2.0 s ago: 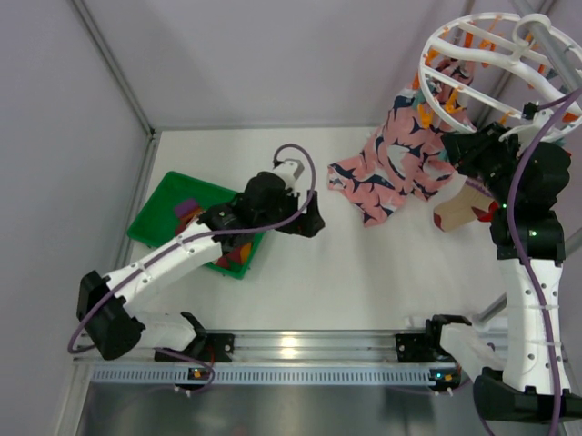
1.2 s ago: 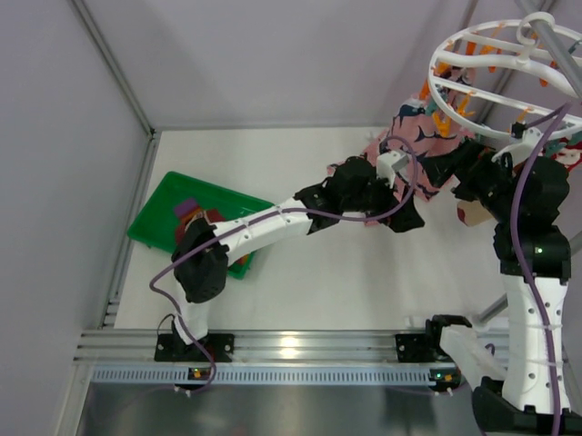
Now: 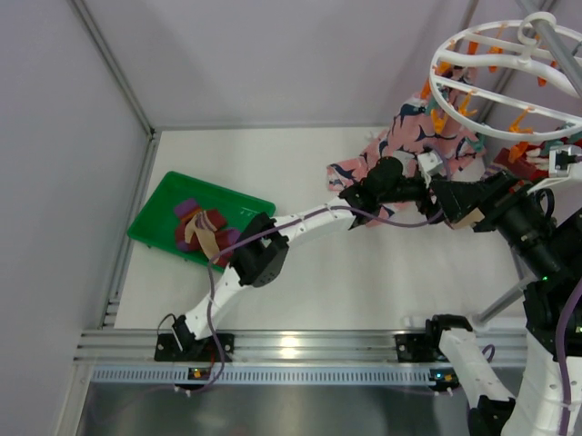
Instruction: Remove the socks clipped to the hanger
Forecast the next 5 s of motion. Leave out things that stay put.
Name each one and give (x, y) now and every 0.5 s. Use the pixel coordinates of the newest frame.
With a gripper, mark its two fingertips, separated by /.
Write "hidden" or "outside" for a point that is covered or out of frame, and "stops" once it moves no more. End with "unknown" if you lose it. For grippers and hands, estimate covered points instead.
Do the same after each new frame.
beige sock with purple stripes: (480, 194) (476, 190) (461, 179) (434, 176) (422, 180) (418, 179) (415, 178) (407, 184) (391, 200) (302, 224) (257, 193)
red Christmas sock: (537, 173) (537, 172) (538, 171) (538, 176) (510, 184) (504, 185) (498, 187) (493, 186) (489, 183) (483, 186) (481, 186)
red Christmas sock: (555, 169) (555, 169) (555, 170) (552, 176) (518, 184) (512, 186) (506, 188) (501, 187) (497, 184) (492, 187) (490, 187)
white round clip hanger: (517, 81) (517, 81) (517, 81) (516, 82) (515, 83) (513, 82) (512, 82) (511, 82) (508, 81) stops
robot's left gripper: (450, 186)/(462, 212) (457, 242)/(457, 249) (446, 217)/(446, 217) (398, 210)/(398, 210) (384, 208)/(384, 208) (376, 206)/(376, 206) (367, 209)/(367, 209) (365, 212)/(365, 212) (364, 214)/(364, 214) (338, 207)/(338, 207) (272, 190)/(273, 190)
robot's right gripper: (434, 180)/(464, 183) (433, 182)/(463, 183) (430, 185)/(459, 187) (427, 175)/(457, 181) (440, 150)/(475, 159) (466, 138)/(507, 149) (454, 136)/(489, 144) (454, 128)/(486, 133) (465, 128)/(469, 128) (459, 129)/(464, 131) (453, 131)/(457, 132)

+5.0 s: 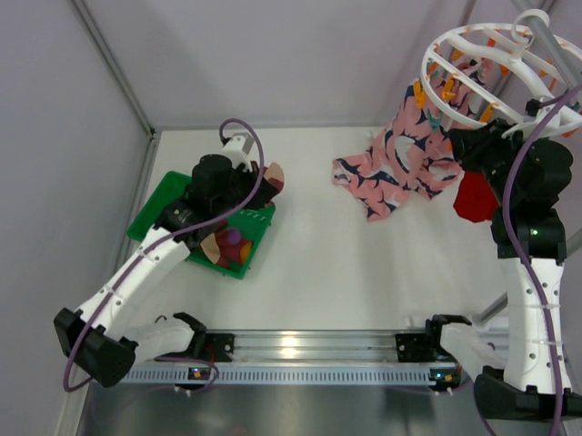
beige sock with purple stripes: (260, 189) (237, 230) (229, 221) (221, 209) (233, 215) stops
red Christmas sock: (481, 186) (479, 186) (478, 185) (478, 186) (476, 186) (476, 185) (474, 186) (468, 184) (462, 190) (458, 201) (436, 176)
red Christmas sock: (490, 187) (488, 187) (486, 186) (486, 187) (486, 186) (485, 186) (485, 188) (482, 186) (481, 187) (485, 186) (502, 175)
white round clip hanger: (506, 79) (503, 76) (502, 75) (502, 75) (500, 75) (498, 76) (496, 76) (489, 77) (482, 77) (483, 76) (498, 74)
pink patterned cloth: (408, 149) (410, 146) (411, 145) (411, 145) (411, 145) (411, 145) (410, 143) (407, 142) (401, 141) (399, 141) (409, 142)
robot's left gripper: (276, 190)/(276, 190) (232, 197)/(232, 197) (220, 200)/(220, 200) (213, 189)/(215, 189) (230, 190)/(261, 189) (339, 201)/(358, 217) (387, 205)/(402, 226) (425, 201)/(436, 225) (447, 198)/(458, 222) (444, 234)/(444, 234) (415, 193)/(415, 193)
robot's right gripper: (454, 131)/(458, 132) (449, 134)/(453, 135) (447, 134)/(451, 135) (446, 135)/(450, 136) (445, 135)/(449, 136) (442, 136)/(446, 137) (439, 135)/(443, 136) (435, 134)/(439, 135) (431, 135)/(434, 136) (430, 135)/(436, 136) (414, 143)/(441, 147)

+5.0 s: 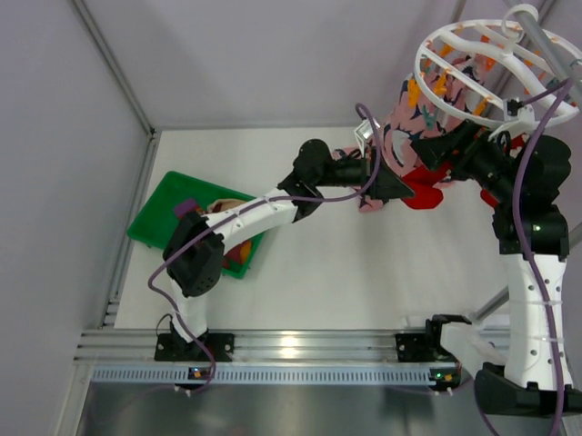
red Christmas sock: (436, 176) (416, 157) (404, 149) (404, 169) (407, 186) (408, 188) (409, 187) (410, 189) stops
red Christmas sock: (502, 175) (484, 183) (474, 183) (478, 182) (475, 184) (470, 183) (468, 183) (474, 183) (471, 185) (473, 183) (469, 179)
robot's left gripper: (415, 193)/(415, 193) (381, 165)/(381, 165) (373, 164)/(373, 164) (378, 199)/(378, 199) (381, 219)/(381, 219) (383, 223)/(383, 223) (385, 225)/(385, 225) (388, 226)/(388, 226) stops
robot's right gripper: (414, 143)/(441, 147) (415, 159)/(444, 164) (441, 148)/(476, 156) (433, 137)/(464, 145) (441, 123)/(466, 128) (440, 123)/(460, 124) (446, 122)/(464, 122) (450, 126)/(467, 128) (443, 125)/(464, 129) (449, 135)/(471, 139) (446, 131)/(470, 136)

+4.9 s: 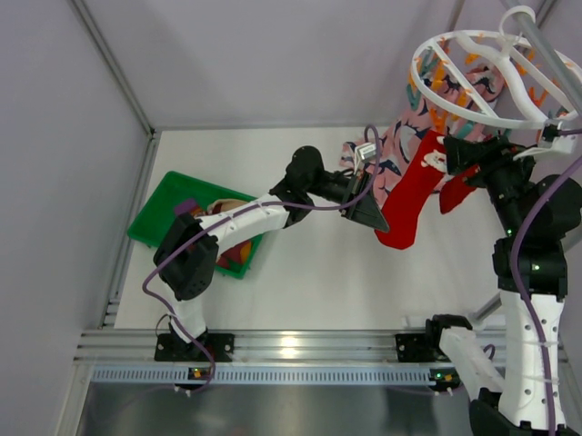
red Christmas sock: (412, 191) (412, 191) (410, 193) (380, 232) (321, 227) (256, 217) (231, 225) (240, 225) (244, 226) stops
red Christmas sock: (465, 182) (479, 171) (464, 193) (464, 194) (465, 184) (460, 179) (456, 185) stops
robot's left gripper: (390, 229)/(390, 229) (390, 230)/(390, 230) (389, 231)/(389, 231) (388, 233)/(388, 233) (343, 211)/(343, 211) (263, 203)/(263, 203) (237, 212)/(237, 212) (215, 208)/(246, 203) (322, 196)/(344, 211) (412, 204)/(433, 227) (438, 201)/(461, 224)
robot's right gripper: (449, 136)/(473, 141) (442, 125)/(463, 129) (447, 121)/(462, 121) (454, 121)/(457, 121) (452, 125)/(455, 126) (444, 129)/(447, 130) (443, 130)/(446, 131) (442, 132)/(445, 132) (442, 133)/(445, 134) (442, 136)/(445, 136) (443, 138)/(446, 139)

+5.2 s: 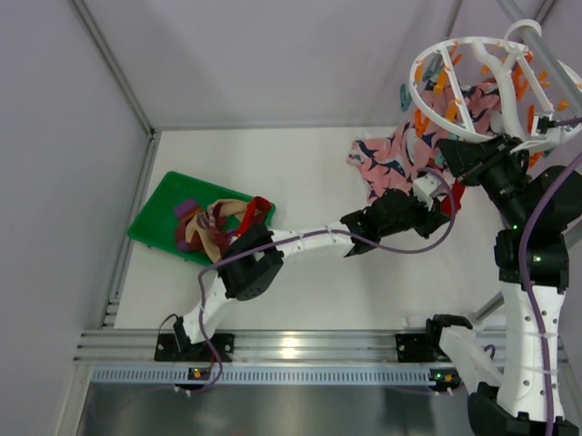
red Christmas sock: (456, 188) (453, 177) (447, 168) (437, 162) (435, 167) (432, 172) (425, 175) (414, 174) (410, 175) (420, 171) (424, 168)
robot's left gripper: (447, 215)/(450, 217) (440, 203)/(440, 203) (425, 197)/(425, 197) (404, 186)/(404, 186) (402, 196)/(402, 196) (405, 200)/(405, 200) (405, 205)/(405, 205) (390, 204)/(390, 204) (389, 212)/(389, 212) (395, 201)/(395, 201) (391, 203)/(391, 203)
robot's right gripper: (443, 140)/(446, 141) (422, 156)/(449, 161) (427, 169)/(456, 170) (435, 168)/(467, 173) (449, 152)/(483, 161) (463, 141)/(489, 149) (450, 152)/(476, 157) (433, 161)/(458, 166) (460, 142)/(488, 151) stops

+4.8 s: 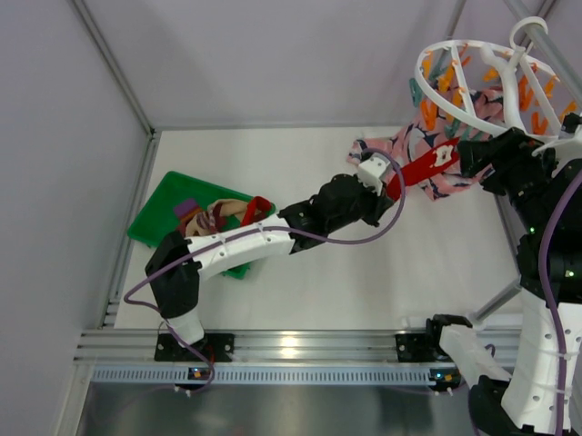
red Christmas sock: (423, 167) (428, 169) (434, 172) (440, 172) (443, 174) (445, 177) (393, 227) (312, 187) (248, 200) (235, 209) (230, 211)
robot's left gripper: (392, 202)/(392, 202) (394, 201)/(394, 201) (396, 206)/(396, 206) (401, 209)/(401, 209) (406, 213)/(406, 213) (408, 218)/(408, 218) (404, 218)/(404, 218) (300, 181)/(300, 181) (229, 196)/(229, 196) (212, 210)/(212, 210) (203, 211)/(203, 211)
robot's right gripper: (463, 142)/(491, 152) (463, 140)/(490, 150) (464, 138)/(490, 148) (466, 135)/(490, 144) (468, 132)/(490, 140) (472, 135)/(479, 138) (475, 137)/(479, 139) (467, 148)/(471, 149) (459, 148)/(468, 151) (445, 145)/(478, 156) (443, 149)/(477, 159)

